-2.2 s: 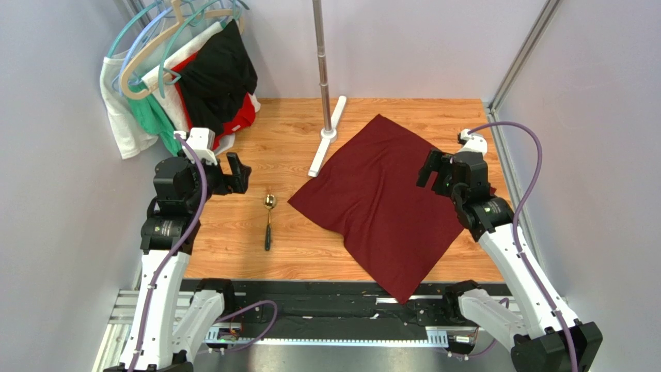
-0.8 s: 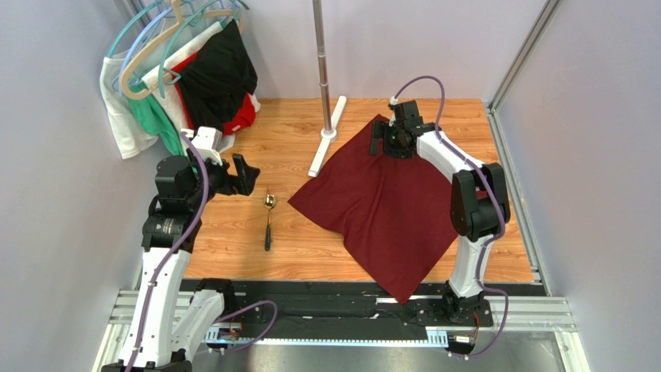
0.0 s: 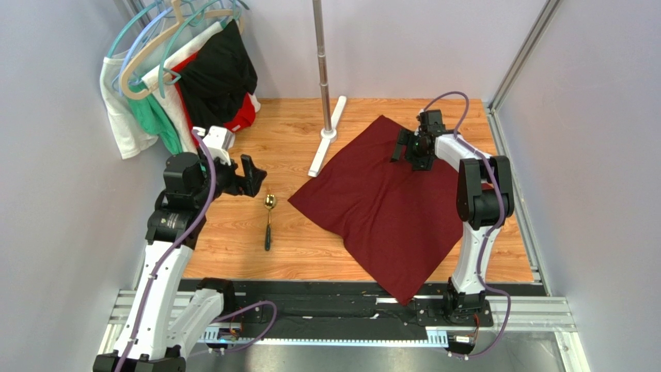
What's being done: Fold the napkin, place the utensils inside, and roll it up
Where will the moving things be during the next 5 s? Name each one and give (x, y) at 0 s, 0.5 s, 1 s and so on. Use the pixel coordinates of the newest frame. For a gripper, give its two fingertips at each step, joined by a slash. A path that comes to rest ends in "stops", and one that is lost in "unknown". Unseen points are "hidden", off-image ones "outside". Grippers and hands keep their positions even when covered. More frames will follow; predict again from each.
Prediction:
robot's left gripper: (239, 165)/(265, 171) (268, 171)/(292, 177) (296, 181)/(317, 180) (323, 190)/(343, 188) (327, 196)/(347, 192) (318, 188)/(338, 184) (320, 179)/(340, 177) (307, 165)/(328, 163) (298, 179)/(320, 178) stops
robot's right gripper: (394, 161)/(414, 168) (407, 160)/(427, 169) (367, 182)/(390, 184) (378, 219)/(402, 223) (379, 235)/(403, 239) (372, 254)/(397, 256) (355, 240)/(379, 241) (354, 254)/(379, 247) (374, 284)/(392, 275) (363, 289)/(379, 280) (372, 285)/(385, 279)

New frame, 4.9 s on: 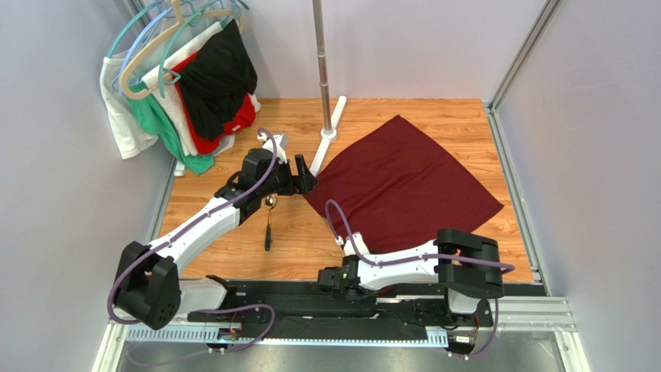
dark red cloth napkin: (398, 200) (399, 201) (399, 202) (402, 208) (399, 211) (398, 209) (399, 204) (400, 195) (401, 189) stops
robot's left gripper: (295, 181)/(317, 181) (295, 181)/(317, 181) (294, 182)/(316, 182) (292, 185)/(314, 184) (288, 177)/(310, 177) (275, 170)/(297, 170) (271, 160)/(293, 160) (265, 164)/(288, 165) stops
robot's right gripper: (371, 285)/(385, 279) (379, 287)/(383, 285) (388, 288)/(388, 288) (393, 300)/(393, 300) (378, 299)/(378, 299) (388, 245)/(388, 245) (391, 208)/(391, 208) (395, 178)/(395, 178) (405, 157)/(405, 157) (408, 147)/(408, 147) (411, 140)/(411, 140)

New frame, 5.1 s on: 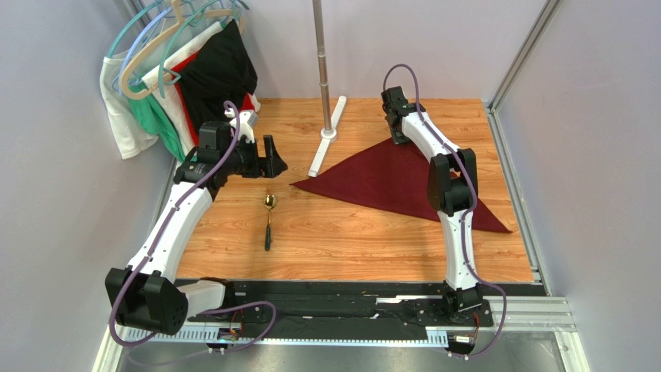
dark red cloth napkin: (402, 183) (402, 181) (402, 180) (402, 180) (402, 180) (402, 180) (396, 191) (390, 206) (386, 216) stops
robot's left gripper: (263, 166)/(286, 166) (266, 168)/(288, 168) (266, 168)/(288, 169) (267, 169)/(289, 169) (274, 170)/(296, 169) (287, 177)/(308, 175) (284, 181)/(306, 179) (280, 198)/(301, 193) (274, 213)/(294, 205) stops
robot's right gripper: (410, 141)/(410, 141) (408, 134)/(408, 134) (407, 136)/(407, 136) (401, 128)/(425, 122) (394, 155)/(419, 154) (371, 193)/(394, 196) (362, 203)/(384, 205) (356, 239)/(379, 236) (362, 252)/(384, 241) (364, 252)/(375, 244) (365, 249)/(367, 248)

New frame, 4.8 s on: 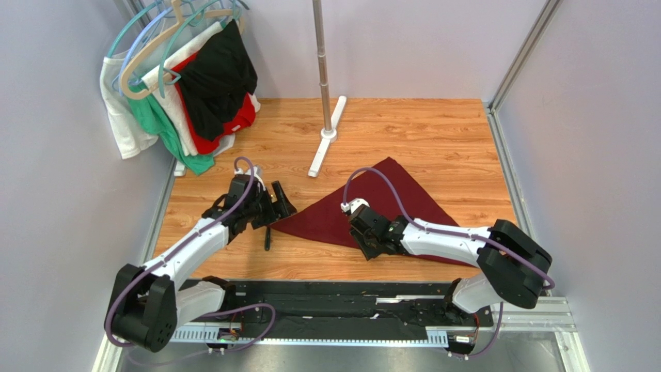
robot's left gripper: (274, 218)/(295, 210) (275, 221)/(295, 212) (275, 236)/(294, 223) (283, 232)/(298, 220) (292, 221)/(297, 218) (300, 210)/(300, 210) (295, 204)/(299, 202) (291, 206)/(299, 203) (289, 215)/(299, 211) (290, 209)/(296, 206) (291, 202)/(295, 199)
robot's right gripper: (365, 252)/(370, 248) (363, 247)/(363, 247) (361, 246)/(361, 246) (360, 246)/(360, 246) (360, 246)/(360, 246) (358, 244)/(358, 244) (352, 244)/(367, 238) (383, 207)/(404, 207) (379, 210)/(400, 211) (382, 214)/(403, 216) (376, 202)/(396, 205)

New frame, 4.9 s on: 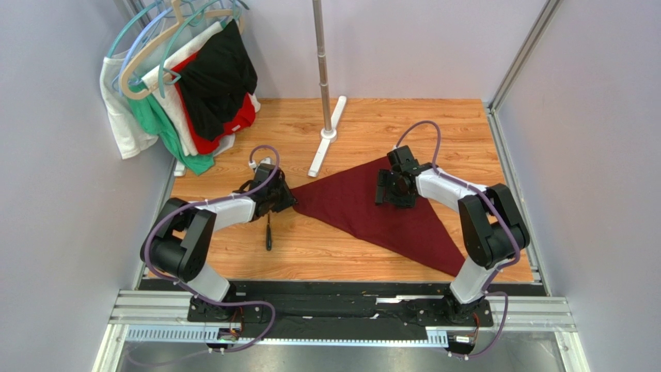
gold spoon with dark handle: (268, 221) (268, 221) (268, 221) (268, 221) hidden (268, 221) hidden hidden hidden (346, 215) (358, 218)
robot's left gripper: (291, 202)/(295, 200) (291, 199)/(295, 197) (286, 203)/(298, 197) (265, 193)/(284, 186) (215, 170)/(238, 158) (210, 182)/(232, 170) (210, 180)/(232, 169) (211, 181)/(233, 169) stops
robot's right gripper: (377, 204)/(397, 207) (374, 197)/(393, 200) (381, 208)/(402, 208) (354, 222)/(373, 219) (274, 239)/(292, 233) (259, 233)/(275, 229) (271, 234)/(276, 232) (316, 247)/(319, 246) (340, 249)/(343, 247) (353, 228)/(355, 226) (376, 225)/(377, 223)

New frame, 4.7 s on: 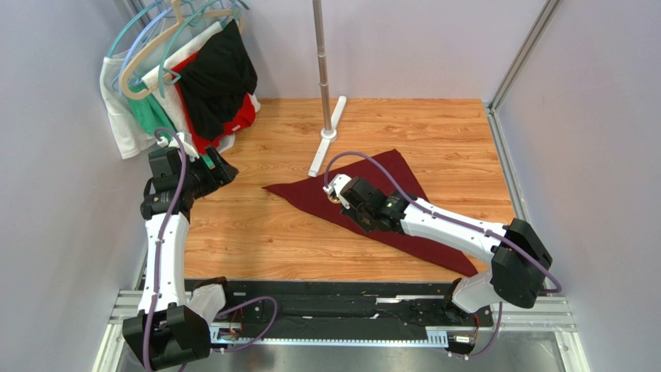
gold spoon with dark handle: (349, 213) (366, 222) stops
robot's left gripper: (215, 182)/(236, 170) (217, 181)/(237, 170) (218, 180)/(238, 170) (218, 180)/(239, 170) (219, 180)/(239, 170) (219, 180)/(240, 170) (220, 180)/(240, 170) (267, 183)/(286, 182) (325, 196)/(338, 199) (337, 207)/(348, 210) (343, 205)/(351, 207)
robot's right gripper: (363, 220)/(365, 217) (382, 228)/(383, 225) (381, 231)/(382, 228) (380, 235)/(381, 233) (380, 236)/(381, 233) (382, 233)/(383, 231) (382, 236)/(386, 229) (381, 213)/(389, 208) (401, 204)/(411, 204) (399, 210)/(409, 209) (397, 211)/(407, 211)

